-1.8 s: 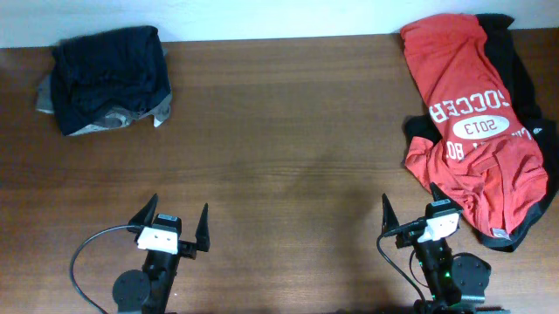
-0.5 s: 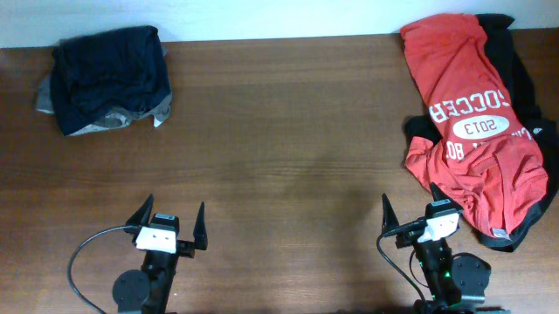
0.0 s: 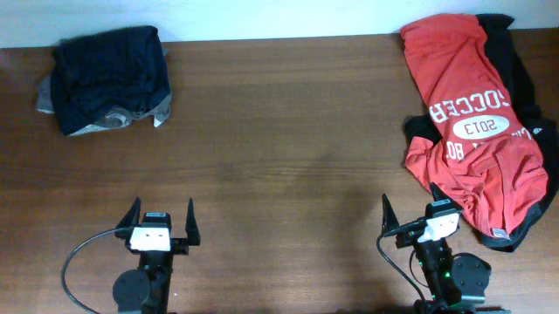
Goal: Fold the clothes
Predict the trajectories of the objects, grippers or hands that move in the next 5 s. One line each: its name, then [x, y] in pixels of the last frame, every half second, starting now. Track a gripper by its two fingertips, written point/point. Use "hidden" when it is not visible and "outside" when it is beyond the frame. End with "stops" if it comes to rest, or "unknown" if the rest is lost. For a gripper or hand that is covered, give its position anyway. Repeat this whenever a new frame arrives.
red T-shirt: [473, 122] [473, 122] [473, 122] [473, 122] [473, 122] [473, 122] [473, 122] [473, 122] [473, 122] [470, 119] [460, 111]
robot's left gripper: [139, 199]/[187, 199] [130, 187]/[184, 190] [130, 155]/[185, 162] [162, 108]/[205, 113] [191, 147]/[224, 144] [238, 98]/[275, 112] [312, 106]/[345, 131] [310, 111]/[342, 135] [309, 110]/[340, 134] [298, 107]/[330, 130] [239, 57]/[279, 73]
robot's right gripper: [385, 196]/[430, 185] [392, 189]/[441, 175] [411, 177]/[468, 160] [396, 128]/[440, 124] [378, 140]/[409, 143] [439, 132]/[470, 150] [478, 148]/[499, 169] [473, 159]/[487, 172] [470, 168]/[485, 182] [470, 173]/[470, 173] [459, 139]/[459, 139]

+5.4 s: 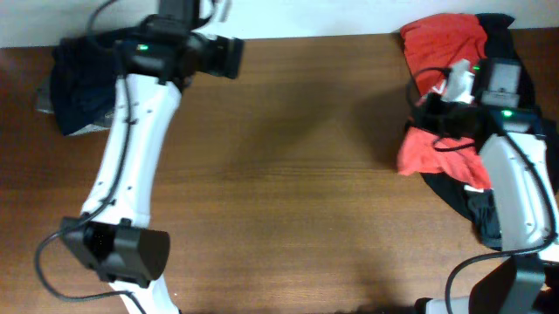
red T-shirt: [452, 105] [398, 108] [339, 115] [330, 121] [328, 121] [328, 121] [328, 121] [328, 121] [328, 121] [328, 119] [320, 108]
robot's left gripper: [182, 40]/[229, 51] [127, 46]/[177, 50] [99, 50]/[150, 50] [108, 63]/[155, 63] [196, 108]/[232, 116] [291, 115]/[314, 145] [332, 125]/[347, 159] [337, 141]/[348, 170] [342, 153]/[349, 169] [344, 164]/[344, 164] [302, 112]/[302, 112]
robot's right gripper: [405, 110]/[405, 110] [316, 87]/[316, 87] [250, 89]/[250, 89] [306, 72]/[349, 71] [378, 96]/[420, 106] [423, 102]/[460, 120] [441, 113]/[478, 135] stops

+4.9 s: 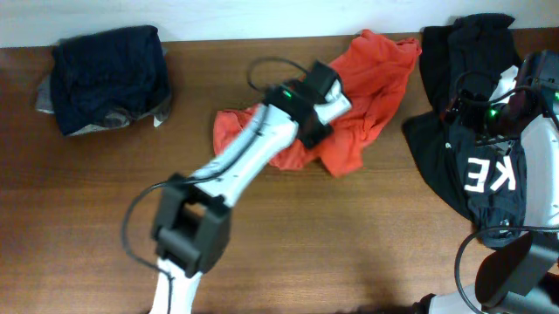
red T-shirt: [324, 110] [303, 105] [278, 120] [274, 124] [274, 124] [274, 124] [278, 120] [281, 107] [284, 95] [274, 154] [289, 151]
robot's left gripper: [314, 127]/[314, 127] [255, 94]/[255, 94] [237, 97]/[237, 97] [239, 100]/[239, 100] [239, 100]/[239, 100] [236, 98]/[236, 98] [208, 66]/[208, 66] [122, 27]/[122, 27] [64, 20]/[64, 20] outside [68, 47]/[68, 47]
robot's right gripper: [440, 114]/[477, 136] [424, 112]/[456, 130] [404, 109]/[433, 122] [361, 102]/[387, 110] [349, 111]/[363, 117] [355, 109]/[356, 109] [404, 71]/[404, 71] [468, 44]/[468, 44] [520, 47]/[520, 47] [544, 72]/[545, 72] [486, 70]/[486, 70]

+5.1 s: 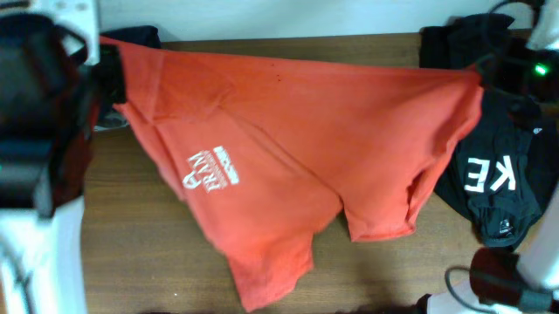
robot's left gripper: [92, 47]/[92, 47] [158, 51]/[158, 51] [175, 45]/[175, 45] [152, 34]/[196, 38] [161, 47]/[213, 56] [153, 95]/[208, 96] [166, 134]/[216, 133] [189, 187]/[227, 182] [194, 212]/[226, 203] [200, 210]/[223, 202] [213, 206]/[213, 206]
robot's right gripper: [473, 66]/[473, 66] [393, 53]/[393, 53] [380, 50]/[380, 50] [371, 39]/[405, 47] [415, 34]/[463, 40] [424, 94]/[477, 101] [398, 148]/[444, 155] [357, 186]/[389, 190] [356, 193]/[383, 197] stops

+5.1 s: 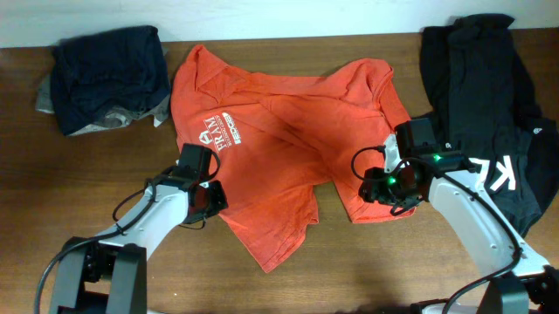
red T-shirt: [293, 146] [289, 146] [288, 147] [287, 147] [277, 149] [261, 156] stops
robot's left gripper: [212, 206]/[212, 206] [198, 204]/[198, 204] [198, 204]/[198, 204] [198, 203]/[198, 203] [186, 204]/[186, 204] [145, 197]/[145, 197] [137, 188]/[137, 188] stops
robot's right gripper: [360, 193]/[380, 196] [354, 207]/[374, 209] [346, 216]/[365, 217] [349, 215]/[362, 215] [358, 220]/[359, 220] [392, 179]/[392, 179] [408, 146]/[408, 146] [421, 124]/[428, 126] [398, 177]/[421, 186] [387, 212]/[404, 219] [387, 216]/[395, 220]

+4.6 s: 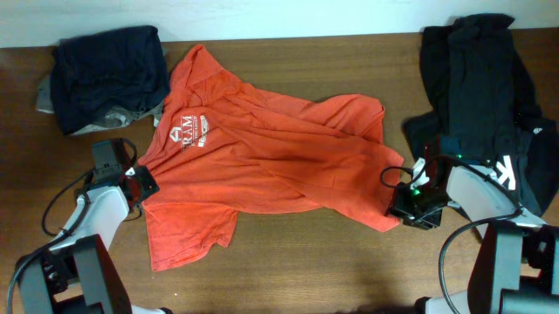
robot's right gripper: [386, 215]/[403, 222] [388, 217]/[392, 219] [382, 218]/[399, 225] [382, 222]/[397, 228] [389, 221]/[389, 221] [403, 147]/[403, 147] [401, 134]/[406, 137] [386, 171]/[396, 176] [370, 174]/[385, 179] [360, 163]/[361, 163] [357, 150]/[357, 150]

